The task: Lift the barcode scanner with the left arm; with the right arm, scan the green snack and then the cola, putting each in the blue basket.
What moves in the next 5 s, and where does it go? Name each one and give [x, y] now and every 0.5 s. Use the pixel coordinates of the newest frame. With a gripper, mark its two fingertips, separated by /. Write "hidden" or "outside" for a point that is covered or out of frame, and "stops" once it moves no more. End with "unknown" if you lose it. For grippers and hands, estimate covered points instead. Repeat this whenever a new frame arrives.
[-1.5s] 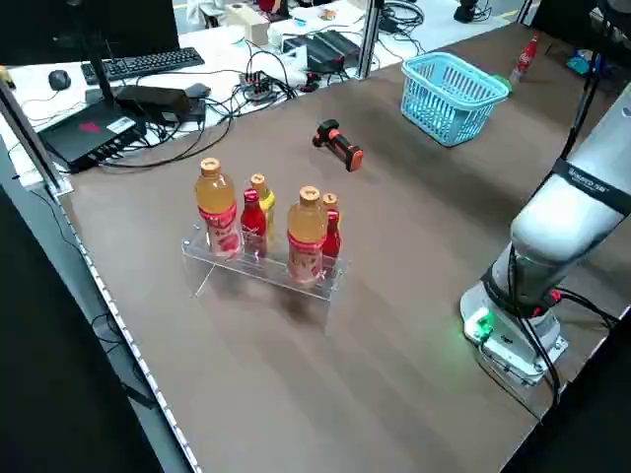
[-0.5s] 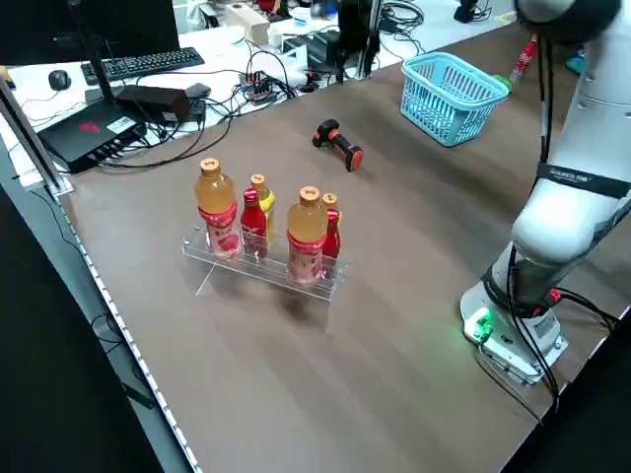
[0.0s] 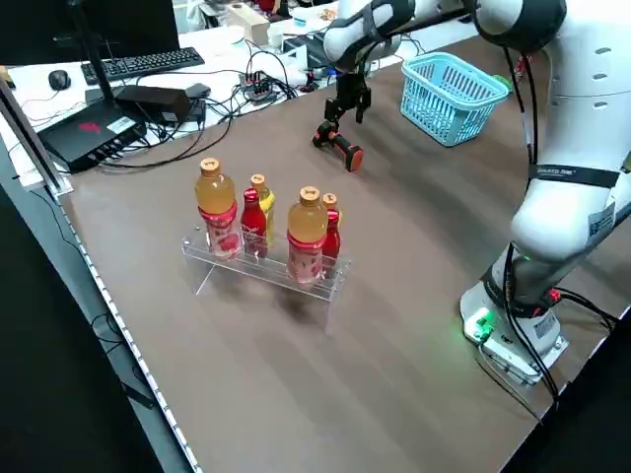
black and orange barcode scanner: [338, 145] [338, 145] [338, 145] [343, 139] [364, 107] [386, 75] [420, 41] [474, 8] [480, 13] stops
green snack packet: [498, 85] [498, 85] [498, 85] [499, 83] [505, 73] [511, 64] [514, 51] [506, 32] [492, 26] [487, 26] [483, 27]
left gripper: [331, 129]/[359, 122] [332, 136]/[354, 129] [333, 142]/[350, 136] [338, 141]/[350, 136] [359, 109]/[371, 104] [379, 78]/[392, 73] [412, 43]/[425, 39] [468, 11]/[480, 6] [475, 15]/[486, 10] stops
right gripper: [509, 47]/[527, 52] [504, 58]/[520, 63] [500, 69]/[513, 73] [497, 76]/[508, 80] [504, 67]/[513, 70] [511, 58]/[518, 60] [515, 45]/[521, 47] [509, 25]/[515, 27] [493, 20]/[500, 21] [488, 19]/[495, 21] [486, 20]/[493, 22]

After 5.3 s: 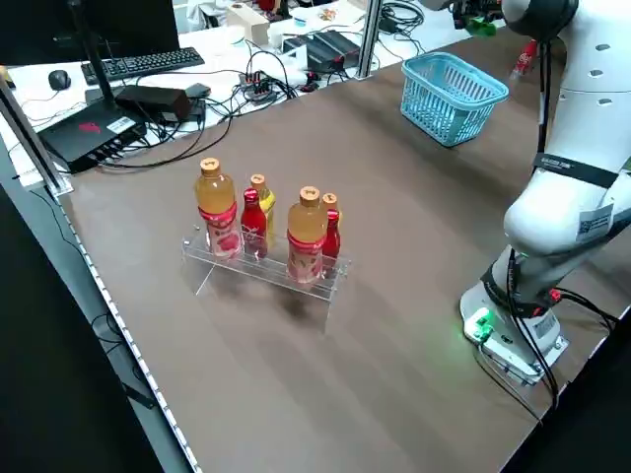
black and orange barcode scanner: [483, 11] [452, 20] [443, 26] [435, 32] [436, 32] [438, 31] [439, 33] stops
green snack packet: [481, 28] [461, 58] [453, 79] [445, 100] stops
left gripper: [478, 13]/[489, 8] [445, 22]/[456, 17] [435, 29]/[446, 24] [428, 35]/[438, 30] [428, 35]/[439, 30] [431, 34]/[442, 29] stops
right gripper: [484, 20]/[491, 23] [464, 51]/[470, 54] [453, 54]/[463, 59] [444, 56]/[458, 62] [446, 45]/[462, 51] [456, 34]/[474, 39] [490, 30]/[508, 35] [521, 26]/[540, 32] [524, 31]/[540, 36] [527, 37]/[539, 41] [528, 40]/[537, 43]

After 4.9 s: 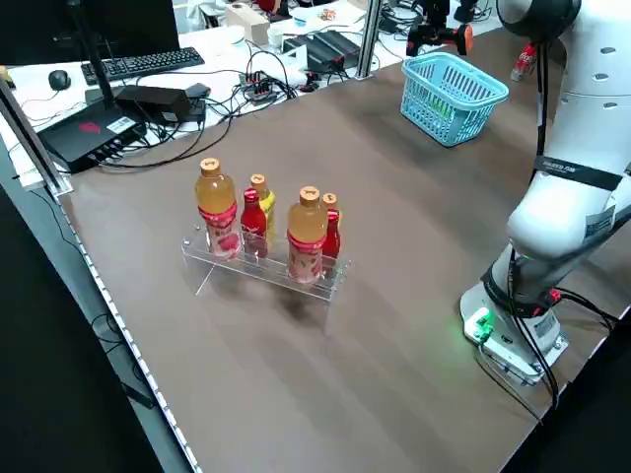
black and orange barcode scanner: [440, 36] [452, 29] [464, 21] [477, 15] [487, 17] [487, 18] [487, 19] [470, 30] [446, 44] [403, 78] [373, 109]
red cola bottle: [525, 59] [517, 51] [509, 44] [499, 37] [480, 35] [481, 37] [481, 40] [477, 53] [472, 71] [469, 88] [469, 98]
left gripper: [432, 38]/[443, 33] [445, 31]/[456, 26] [459, 23]/[469, 18] [472, 17]/[483, 12] [482, 19]/[493, 14] [482, 20]/[493, 15] [482, 21]/[493, 16] [464, 32]/[475, 27] [439, 46]/[450, 41] [396, 80]/[408, 75] [365, 109]/[379, 104]
right gripper: [529, 41]/[538, 44] [522, 34]/[531, 38] [515, 27]/[524, 31] [504, 21]/[513, 25] [481, 20]/[491, 23] [482, 22]/[492, 25] [483, 24]/[493, 27] [480, 37]/[490, 40] [476, 53]/[485, 57] [472, 72]/[481, 76] [469, 81]/[481, 84]

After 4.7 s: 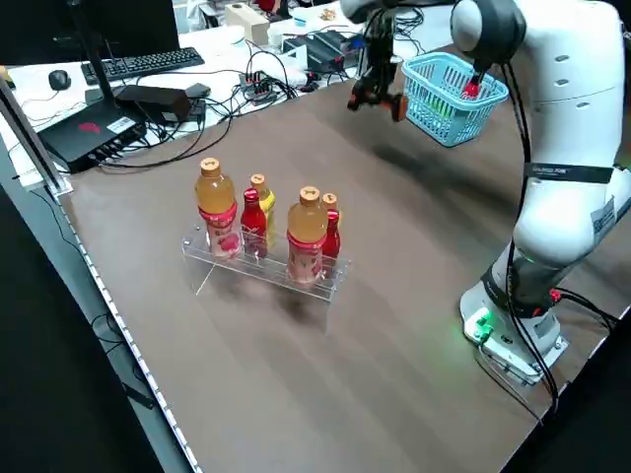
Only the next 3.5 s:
black and orange barcode scanner: [378, 101] [368, 117] [359, 133] [353, 144] stops
left gripper: [371, 102]/[383, 98] [359, 114]/[376, 109] [348, 125]/[370, 120] [345, 119]/[371, 114] [358, 77]/[385, 71] [372, 34]/[400, 28] [379, 16]/[407, 10] [379, 19]/[407, 13]
right gripper: [470, 82]/[479, 85] [468, 80]/[482, 84] [467, 79]/[485, 83] [469, 71]/[490, 75] [480, 49]/[498, 52] [491, 27]/[507, 29] outside outside

